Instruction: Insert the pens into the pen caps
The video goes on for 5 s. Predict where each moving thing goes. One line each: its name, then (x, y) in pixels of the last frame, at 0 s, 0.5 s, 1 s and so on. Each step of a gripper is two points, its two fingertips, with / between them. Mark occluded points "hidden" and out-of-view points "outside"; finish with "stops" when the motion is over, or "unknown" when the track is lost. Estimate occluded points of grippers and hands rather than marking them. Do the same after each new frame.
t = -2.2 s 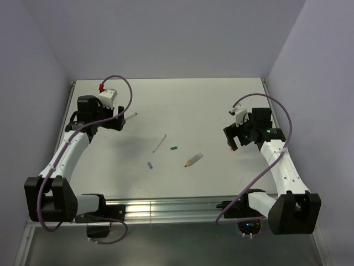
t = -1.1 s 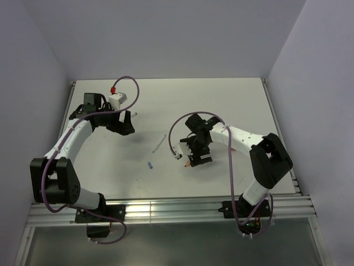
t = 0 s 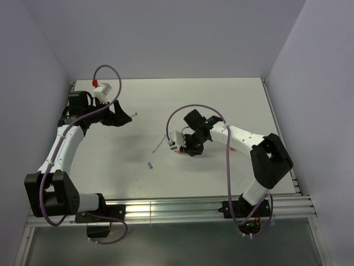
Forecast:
orange-tipped highlighter with grey barrel: (185, 152) (171, 112) (165, 106) (164, 109) (165, 110) (163, 111) (162, 113) (165, 117) (168, 128) (169, 131) (169, 131)
robot's left gripper: (119, 117)/(131, 119) (131, 104)/(137, 105) (145, 106)/(151, 106) (159, 108)/(164, 108) (161, 110)/(166, 110) (154, 104)/(158, 102) (161, 112)/(165, 111) (165, 115)/(166, 115) (170, 129)/(170, 130) stops
robot's right gripper: (191, 156)/(191, 151) (167, 117)/(171, 115) (163, 111)/(166, 111) (161, 115)/(164, 115) (162, 117)/(166, 117) (159, 119)/(163, 120) (160, 119)/(163, 119) (162, 122)/(166, 121) (181, 119)/(184, 116) (171, 126)/(173, 122) (169, 129)/(170, 126)

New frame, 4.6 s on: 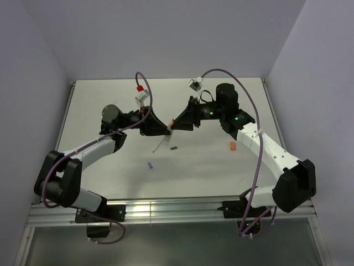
orange-tipped highlighter with grey barrel: (169, 131) (169, 131) (169, 131) (170, 129) (170, 130) (163, 123) (158, 120) (160, 124) (166, 123) (175, 117) (180, 121)
orange cap: (233, 146) (233, 146) (233, 146) (233, 146) (233, 146) (233, 146) (233, 146) (226, 132) (211, 108) (192, 92) (186, 102)
robot's left gripper: (171, 131)/(171, 132) (171, 131)/(171, 132) (172, 135)/(171, 137) (171, 138)/(171, 140) (171, 140)/(171, 141) (162, 131)/(163, 132) (155, 128)/(157, 129) (156, 131)/(158, 132) (163, 134)/(163, 135) (177, 130)/(178, 131) (178, 130)/(180, 132)
robot's right gripper: (171, 127)/(172, 123) (169, 128)/(169, 126) (170, 126)/(170, 126) (171, 124)/(172, 123) (178, 123)/(181, 121) (221, 138)/(231, 136) (228, 145)/(237, 144) (231, 146)/(231, 146) (212, 87)/(214, 87) (187, 102)/(190, 103) (184, 101)/(186, 102)

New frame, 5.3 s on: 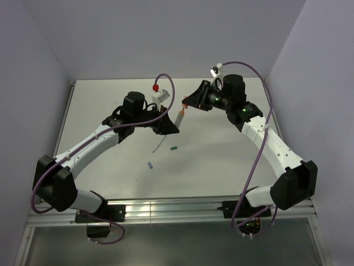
orange-tipped highlighter with grey barrel: (179, 120) (178, 120) (177, 119) (174, 114) (170, 106) (165, 102) (160, 112) (161, 113) (163, 116) (163, 117) (162, 119)
orange cap: (185, 103) (182, 106) (181, 108) (177, 103) (172, 95) (167, 91) (162, 102) (163, 104) (165, 106) (164, 108) (163, 110)
robot's left gripper: (177, 129)/(179, 130) (177, 129)/(178, 130) (175, 129)/(177, 130) (173, 128)/(175, 129) (172, 124)/(174, 124) (165, 115)/(166, 117) (162, 124)/(161, 126) (164, 127)/(164, 129) (165, 128)/(165, 130) (165, 128)/(165, 130) (164, 131)/(163, 133)
robot's right gripper: (183, 101)/(185, 102) (179, 106)/(182, 106) (178, 107)/(182, 108) (177, 108)/(180, 108) (169, 104)/(178, 105) (170, 85)/(181, 79) (178, 86)/(180, 81) (167, 92)/(168, 89) (161, 96)/(162, 95) (159, 99)/(159, 98) (157, 101)/(158, 100)

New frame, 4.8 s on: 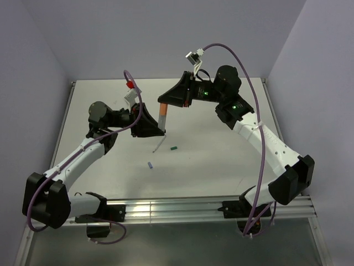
orange-tipped highlighter with grey barrel: (162, 118) (161, 122) (160, 125) (159, 128) (158, 128) (159, 115) (157, 103) (162, 103) (176, 108) (198, 119) (243, 149)
orange cap: (163, 109) (163, 112) (161, 116) (159, 118) (159, 118) (160, 106) (158, 94) (162, 94) (176, 98) (197, 109) (241, 140)
robot's left gripper: (165, 130)/(164, 132) (163, 134)/(162, 136) (162, 138)/(161, 139) (161, 139)/(160, 141) (160, 141)/(159, 142) (161, 125)/(160, 127) (160, 116)/(160, 117) (160, 116)/(159, 117) (160, 115)/(159, 117) (148, 108)/(157, 113) (139, 110)/(152, 115)
robot's right gripper: (158, 100)/(158, 99) (158, 105)/(158, 104) (155, 109)/(156, 107) (154, 111)/(155, 109) (153, 112)/(153, 111) (165, 99)/(168, 94) (163, 109)/(167, 103) (155, 108)/(158, 104) (153, 108)/(154, 108) (201, 117)/(202, 117) (245, 153)/(246, 153)

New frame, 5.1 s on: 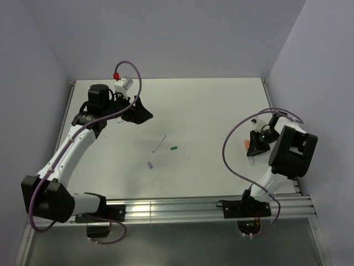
robot's left gripper: (139, 110)/(152, 115) (137, 110)/(151, 114) (136, 109)/(150, 114) (134, 107)/(148, 112) (128, 108)/(140, 113) (153, 134)/(159, 138) (159, 139)/(163, 142) (160, 143)/(160, 143) (147, 122)/(147, 122) (154, 145)/(154, 146) (156, 144)/(156, 144)
robot's right gripper: (247, 155)/(249, 155) (248, 153)/(249, 153) (246, 152)/(252, 154) (250, 149)/(263, 150) (232, 118)/(248, 113) (225, 121)/(239, 118) (227, 124)/(242, 121) (222, 123)/(236, 122) (208, 122)/(220, 119) (178, 150)/(182, 144) (167, 154)/(170, 152)

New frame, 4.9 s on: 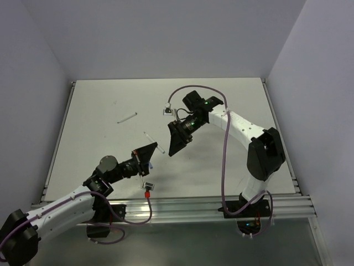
thin white pen with blue end: (154, 142) (155, 142) (155, 141) (156, 142) (177, 125) (210, 115) (212, 116) (211, 117) (212, 118) stops
robot's left gripper: (156, 144)/(156, 144) (157, 143)/(157, 143) (157, 142)/(157, 142) (158, 140)/(156, 143) (152, 132)/(149, 143) (150, 149)/(158, 156) (142, 158)/(152, 158) (143, 163)/(152, 163) (149, 165)/(154, 166) (149, 165)/(154, 166) (151, 162)/(156, 164)
robot's right gripper: (169, 155)/(173, 152) (160, 151)/(163, 149) (160, 155)/(161, 154) (160, 155)/(160, 155) (182, 134)/(183, 134) (209, 129)/(211, 129) (210, 130)/(211, 130) (210, 131)/(211, 131) (210, 131)/(211, 131) (210, 133)/(212, 132) (210, 134)/(212, 134)

